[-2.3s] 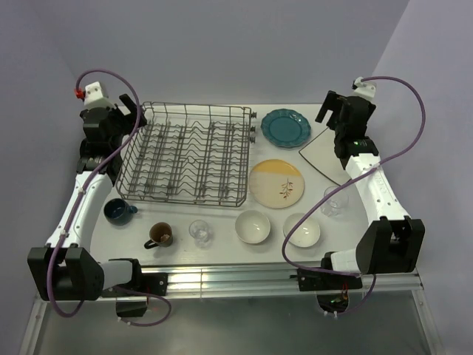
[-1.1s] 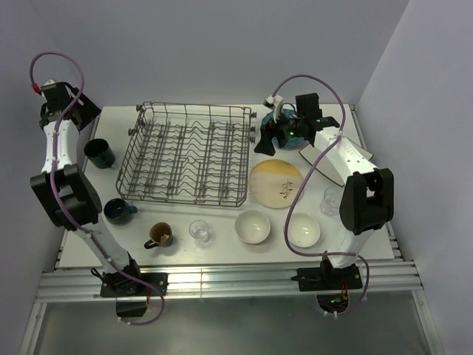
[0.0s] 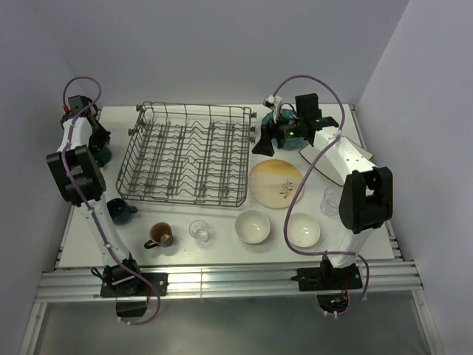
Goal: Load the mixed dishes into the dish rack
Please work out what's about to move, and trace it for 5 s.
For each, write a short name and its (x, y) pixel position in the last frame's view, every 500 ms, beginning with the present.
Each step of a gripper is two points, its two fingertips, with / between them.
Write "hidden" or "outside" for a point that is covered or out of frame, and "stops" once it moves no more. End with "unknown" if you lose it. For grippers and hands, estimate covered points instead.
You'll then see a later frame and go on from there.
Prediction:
dark green mug: (99, 153) (97, 135) (135, 106) (177, 86) (209, 86) (218, 85) (220, 86) (221, 88) (221, 90) (221, 93) (222, 96)
robot's left gripper: (105, 146)/(107, 145) (101, 132)/(103, 130) (112, 83)/(114, 82) (198, 78)/(198, 76) (217, 75)/(216, 73) (218, 73)/(217, 71) (221, 75)/(221, 73) (222, 78)/(221, 76) (223, 81)/(222, 79) (225, 86)/(224, 84) (226, 88)/(224, 84)
robot's right gripper: (253, 151)/(261, 138) (252, 151)/(261, 138) (248, 141)/(256, 130) (232, 94)/(240, 100) (223, 88)/(231, 100) (224, 85)/(230, 92) (222, 83)/(228, 90) (223, 80)/(225, 88) (223, 83)/(225, 91) (221, 87)/(224, 94) (222, 88)/(222, 95)

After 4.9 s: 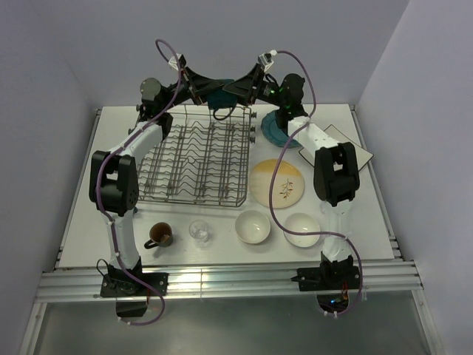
dark green mug: (222, 95) (222, 97) (221, 98) (218, 103) (215, 120) (226, 124) (233, 127) stops
robot's left gripper: (225, 86)/(224, 84) (227, 98)/(223, 86) (206, 94)/(204, 80) (159, 95)/(168, 84) (148, 130)/(163, 121) (148, 135)/(163, 127) (148, 136)/(164, 128) (148, 135)/(163, 127) (149, 135)/(164, 127) (152, 134)/(166, 126) (162, 137)/(174, 128)
robot's right gripper: (222, 88)/(222, 95) (222, 89)/(222, 95) (222, 90)/(222, 96) (215, 96)/(226, 94) (209, 123)/(225, 113) (222, 127)/(239, 116) (225, 127)/(242, 117) (225, 126)/(242, 116) (226, 125)/(243, 115) (225, 125)/(243, 115) (227, 122)/(245, 112)

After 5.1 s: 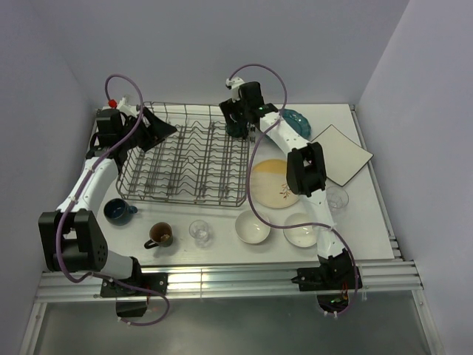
blue mug: (118, 212) (118, 212) (118, 212) (118, 212) (118, 212) (118, 212) (118, 212) (115, 212) (113, 212) (105, 215) (90, 166)
robot's left gripper: (163, 138)/(175, 129) (164, 139)/(176, 130) (164, 139)/(176, 130) (157, 142)/(171, 132) (117, 163)/(130, 149) (109, 203)/(116, 185) (106, 209)/(104, 196) (113, 208)/(111, 196) (113, 207)/(112, 201) (105, 206)/(105, 204) (85, 163)/(85, 160)
robot's right gripper: (227, 122)/(245, 112) (225, 120)/(242, 110) (224, 112)/(241, 101) (215, 113)/(227, 101) (218, 135)/(221, 125) (221, 144)/(223, 135) (222, 148)/(225, 139) (225, 146)/(228, 137) stops

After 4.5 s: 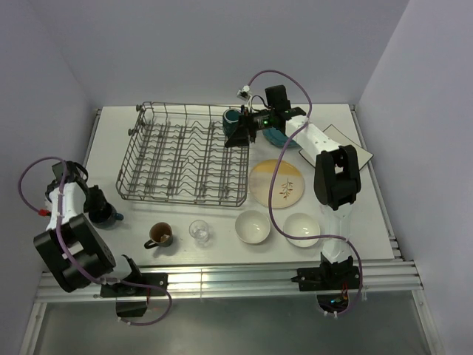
blue mug: (104, 215) (89, 163) (169, 118) (204, 111) (212, 108) (214, 99) (216, 94) (216, 92) (215, 94) stops
robot's left gripper: (104, 206)/(104, 204) (89, 156)/(89, 154) (178, 109)/(179, 108) (207, 107)/(207, 106) (212, 101)/(211, 100) (214, 91)/(213, 90) (215, 87)/(214, 86) (215, 86)/(214, 84) (215, 88)/(214, 87) (217, 91)/(216, 89) (218, 92)/(217, 90)
robot's right gripper: (225, 145)/(228, 137) (225, 142)/(228, 134) (222, 127)/(224, 115) (224, 120)/(224, 107) (227, 88)/(228, 97) (223, 84)/(224, 101) (218, 85)/(219, 102) (217, 83)/(218, 99) (215, 85)/(217, 100) (216, 88)/(217, 102) (216, 90)/(216, 102)

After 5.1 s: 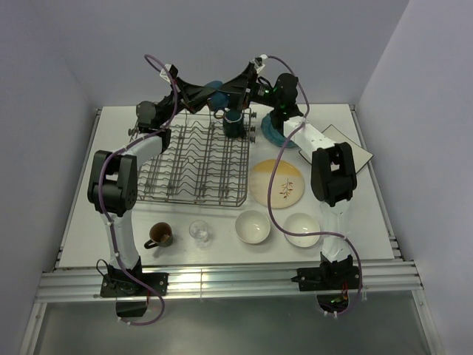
blue mug: (216, 97) (217, 97) (216, 100) (218, 103) (220, 107) (222, 112) (225, 129) (230, 142) stops
robot's left gripper: (218, 92)/(217, 90) (218, 92)/(217, 91) (223, 98)/(219, 92) (220, 101)/(214, 93) (205, 100)/(200, 91) (184, 107)/(184, 98) (179, 125)/(183, 118) (174, 133)/(179, 126) stops
robot's right gripper: (216, 90)/(216, 102) (215, 90)/(216, 102) (216, 93)/(215, 104) (217, 95)/(216, 106) (220, 96)/(219, 107) (220, 108)/(226, 114) (213, 139)/(227, 131) (221, 147)/(237, 135) (223, 149)/(238, 137) (223, 147)/(239, 135) (223, 144)/(240, 134)

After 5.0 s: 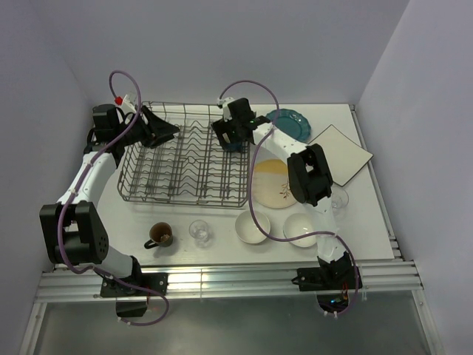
robot's right gripper: (223, 144)/(240, 134) (223, 143)/(241, 134) (224, 144)/(242, 134) (225, 146)/(243, 135) (228, 149)/(244, 136) (230, 151)/(245, 136) (230, 151)/(244, 136) (232, 152)/(244, 136) (233, 152)/(244, 134) (232, 152)/(244, 134) (230, 149)/(241, 131)

